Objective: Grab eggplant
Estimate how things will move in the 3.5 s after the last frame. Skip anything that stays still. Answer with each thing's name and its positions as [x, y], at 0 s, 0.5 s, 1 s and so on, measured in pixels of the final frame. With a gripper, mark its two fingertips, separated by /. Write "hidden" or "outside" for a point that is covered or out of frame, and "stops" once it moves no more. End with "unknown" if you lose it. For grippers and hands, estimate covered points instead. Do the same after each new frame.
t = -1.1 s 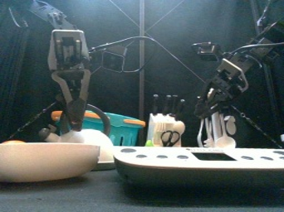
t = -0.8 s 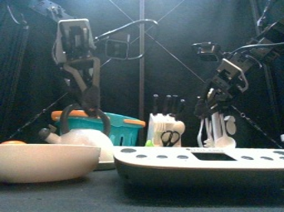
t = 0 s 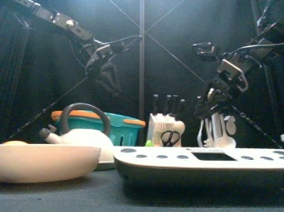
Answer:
left gripper: [114, 96]/[119, 95] [102, 122]/[107, 121] [105, 125]/[111, 124] [103, 132]/[112, 131] [101, 139]/[111, 138] [98, 143]/[109, 142] [98, 144]/[105, 143] [98, 141]/[104, 140]

